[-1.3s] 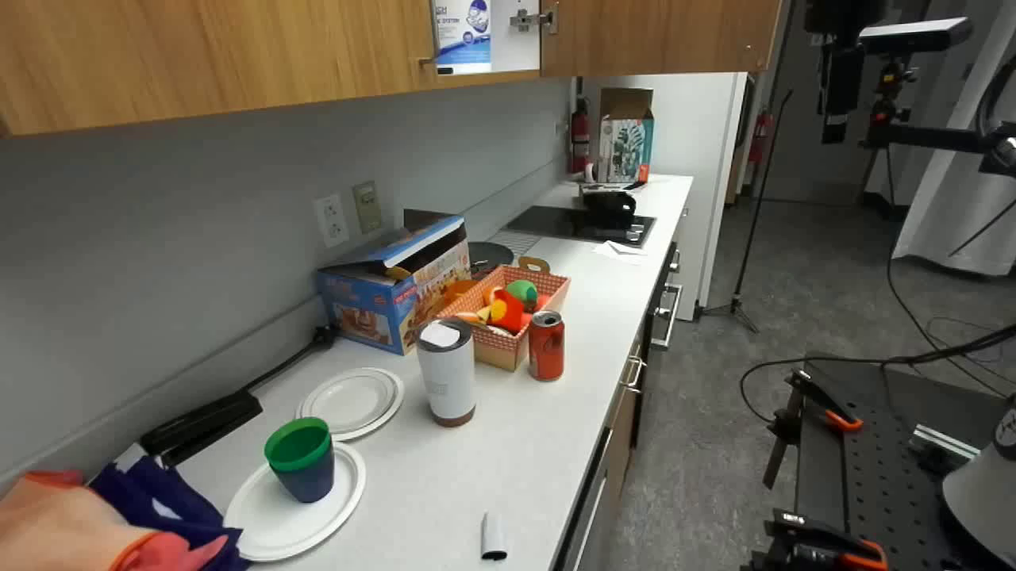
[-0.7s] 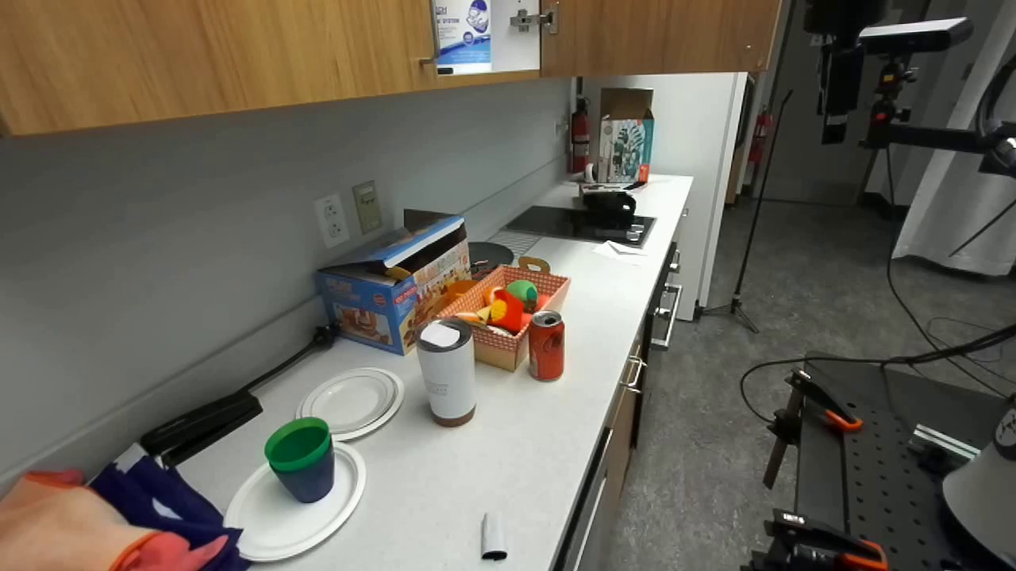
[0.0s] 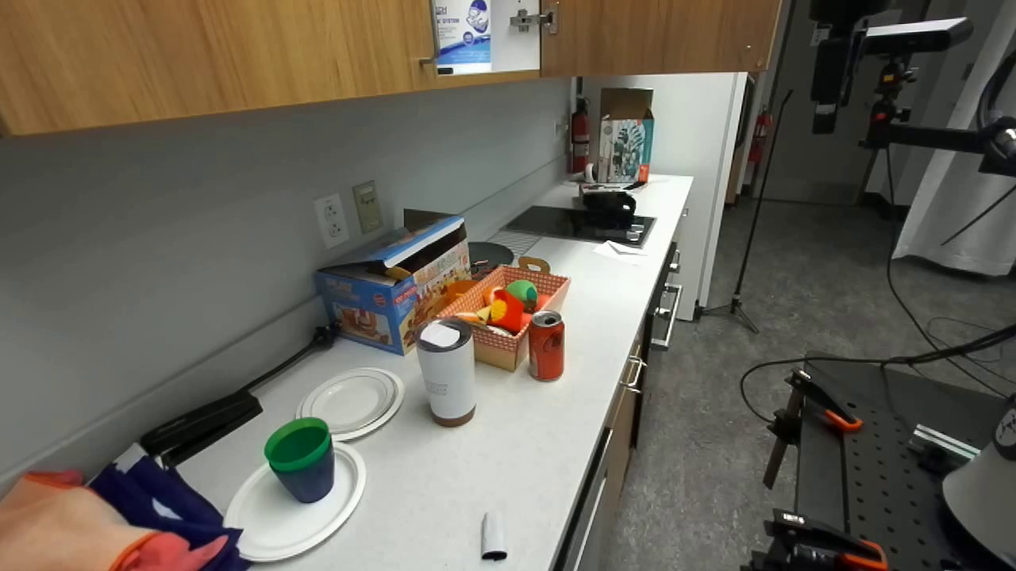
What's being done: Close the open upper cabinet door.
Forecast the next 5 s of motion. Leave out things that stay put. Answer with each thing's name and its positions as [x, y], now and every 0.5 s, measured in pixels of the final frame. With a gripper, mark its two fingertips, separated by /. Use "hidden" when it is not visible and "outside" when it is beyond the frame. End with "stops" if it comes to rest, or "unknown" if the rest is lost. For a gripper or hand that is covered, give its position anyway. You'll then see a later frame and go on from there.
black robot gripper: [822, 132]/[835, 106] [833, 100]/[867, 80] [838, 72]/[888, 59] [829, 62]/[883, 56] outside outside outside outside outside outside outside

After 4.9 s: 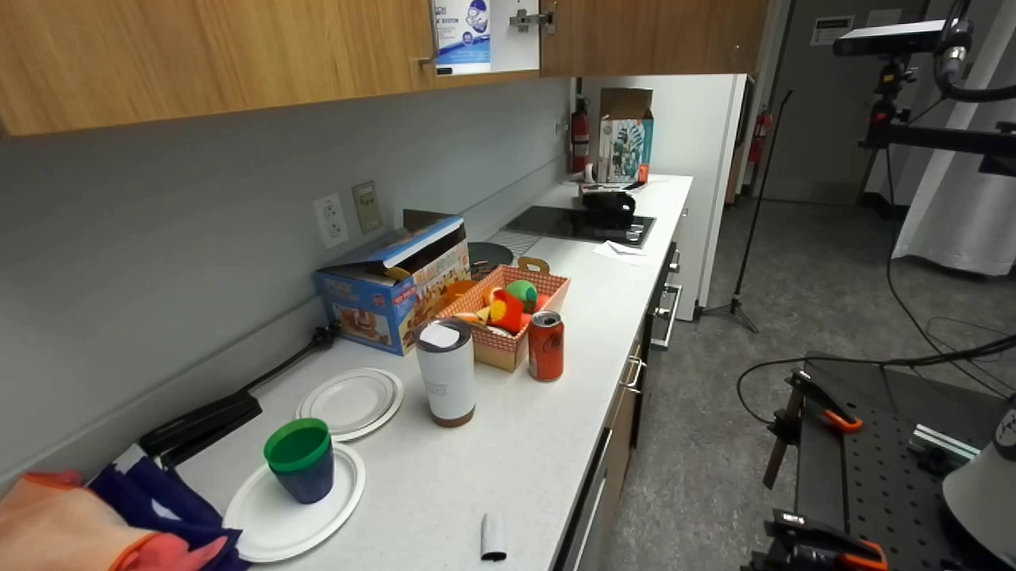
wooden cabinet door: [652, 36] [644, 36] [618, 38] [591, 39] [566, 41] [535, 41] [505, 41] [494, 41] stops

